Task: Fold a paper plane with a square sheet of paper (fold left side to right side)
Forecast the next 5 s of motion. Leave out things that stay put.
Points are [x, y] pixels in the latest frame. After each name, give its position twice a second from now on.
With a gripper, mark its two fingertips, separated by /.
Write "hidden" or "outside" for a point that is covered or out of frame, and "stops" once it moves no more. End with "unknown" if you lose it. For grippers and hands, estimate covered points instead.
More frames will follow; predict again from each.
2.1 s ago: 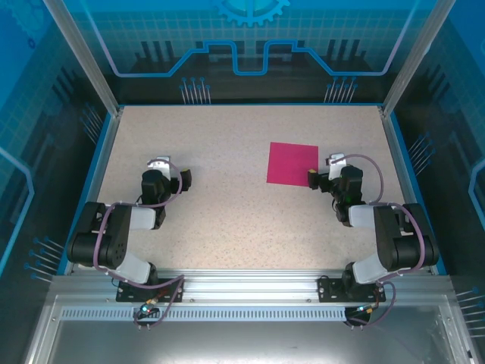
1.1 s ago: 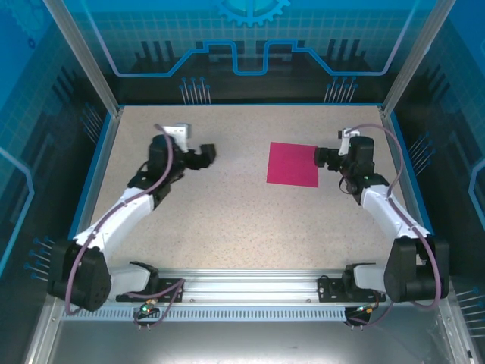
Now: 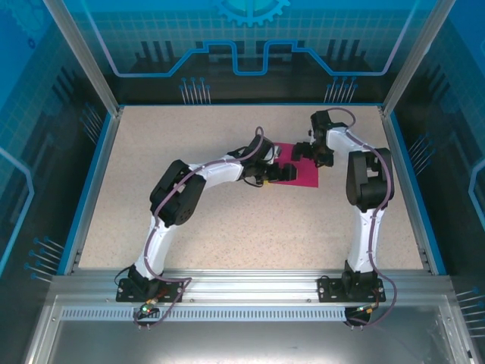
pink paper sheet: [293, 165] [292, 164] [291, 164] [289, 159] [279, 153] [262, 163] [263, 169] [263, 193] [253, 201] stops
robot's left gripper: [274, 181]/[294, 178] [274, 181]/[294, 178] [272, 182]/[293, 179] [231, 160]/[249, 154] [233, 150]/[245, 150] [246, 154]/[250, 157] [248, 160]/[248, 160] [240, 192]/[240, 191] [233, 196]/[233, 196] [230, 197]/[230, 197] [233, 196]/[240, 194]
robot's right gripper: [296, 160]/[319, 164] [294, 163]/[315, 166] [292, 172]/[299, 173] [291, 162]/[294, 163] [280, 164]/[282, 163] [270, 175]/[270, 172] [275, 172]/[280, 168] [281, 181]/[297, 181] [271, 197]/[277, 198] [268, 195]/[270, 195] [267, 198]/[269, 198]

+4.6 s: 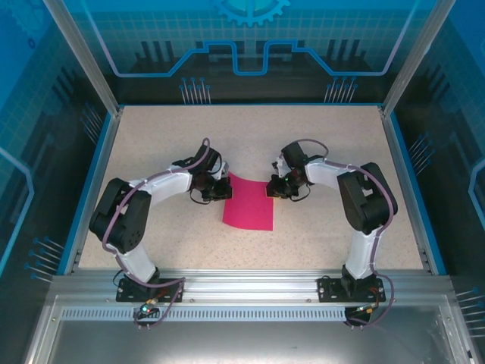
robot's left gripper: [230, 197]/[230, 197] [236, 194]/[244, 192] [251, 199]/[260, 196] [253, 197]/[260, 195] [252, 198]/[260, 195] [235, 197]/[248, 194] [240, 206]/[253, 204] stops
robot's right gripper: [268, 196]/[270, 196] [266, 198]/[269, 198] [264, 198]/[267, 199] [265, 189]/[271, 191] [263, 193]/[264, 193] [264, 194]/[265, 195] [264, 194]/[270, 197] [278, 192]/[288, 195] [279, 197]/[288, 200] stops

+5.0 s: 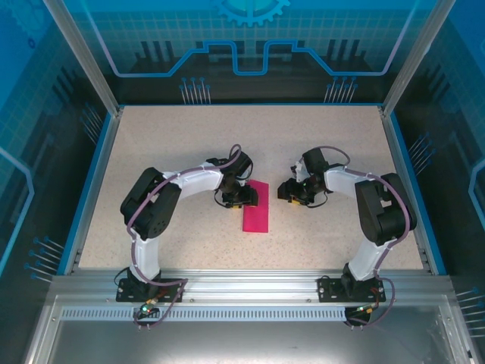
robot's left gripper: [241, 207]/[254, 206] [240, 207]/[254, 206] [240, 207]/[254, 207] [240, 207]/[254, 207] [240, 207]/[254, 207] [240, 207]/[254, 206] [246, 198]/[257, 197] [253, 207]/[261, 206] [247, 212]/[255, 211] stops
robot's right gripper: [279, 198]/[288, 201] [279, 198]/[288, 201] [279, 198]/[288, 201] [277, 199]/[285, 201] [265, 204]/[268, 204] [266, 206]/[269, 207] [266, 206]/[268, 207] [266, 206]/[269, 207] [267, 206]/[269, 207] [265, 198]/[267, 198] [257, 197]/[259, 197]

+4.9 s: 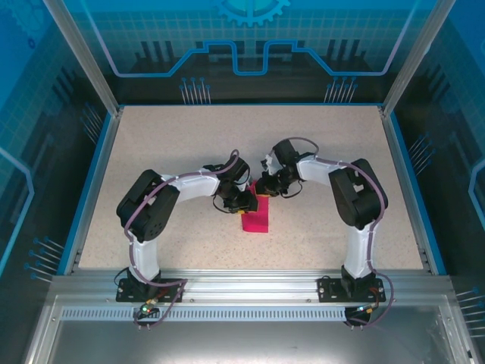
robot's left gripper: [247, 212]/[255, 212] [247, 213]/[254, 213] [245, 221]/[253, 221] [246, 229]/[254, 231] [241, 238]/[250, 240] [252, 217]/[261, 217] [252, 221]/[260, 221] [252, 220]/[261, 220] [252, 220]/[261, 220] [253, 213]/[263, 213] [252, 210]/[261, 209]
robot's right gripper: [256, 194]/[258, 195] [258, 197]/[259, 197] [258, 197]/[259, 198] [257, 197]/[259, 198] [257, 197]/[259, 198] [257, 197]/[259, 198] [256, 195]/[260, 196] [272, 201]/[274, 201] [268, 228]/[270, 228] stops

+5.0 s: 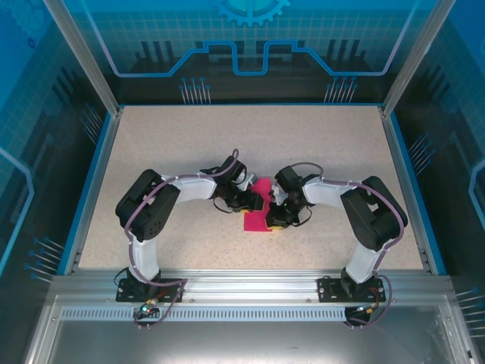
robot's left gripper: [252, 210]/[261, 209] [251, 199]/[261, 198] [254, 190]/[263, 188] [246, 182]/[255, 180] [255, 187]/[264, 186] [256, 186]/[265, 185] [253, 180]/[262, 177] [240, 174]/[249, 172] [247, 205]/[257, 204] [247, 211]/[258, 209] [247, 214]/[258, 212]
robot's right gripper: [269, 228]/[271, 228] [269, 228]/[271, 228] [269, 228]/[271, 228] [269, 228]/[271, 228] [269, 228]/[271, 229] [270, 228]/[271, 229] [270, 228]/[271, 229] [268, 221]/[276, 221] [274, 202]/[285, 202] [276, 210]/[286, 211] [274, 216]/[284, 219]

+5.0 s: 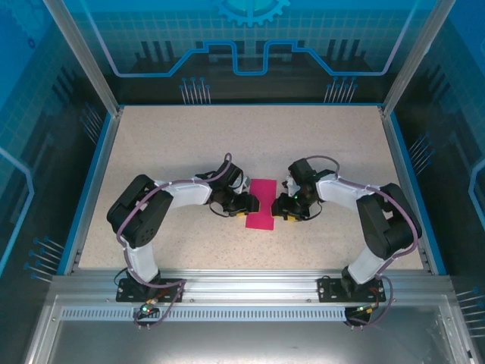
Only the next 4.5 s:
robot's left gripper: [247, 214]/[258, 212] [247, 214]/[257, 212] [247, 214]/[257, 212] [247, 214]/[257, 212] [247, 214]/[257, 212] [247, 214]/[257, 212] [243, 206]/[255, 207] [251, 221]/[264, 230] [259, 220]/[275, 232] [261, 220]/[270, 227]
robot's right gripper: [274, 216]/[284, 219] [273, 211]/[283, 214] [269, 184]/[279, 187] [267, 184]/[275, 187] [267, 190]/[275, 193] [264, 197]/[272, 200] [266, 199]/[272, 202] stops

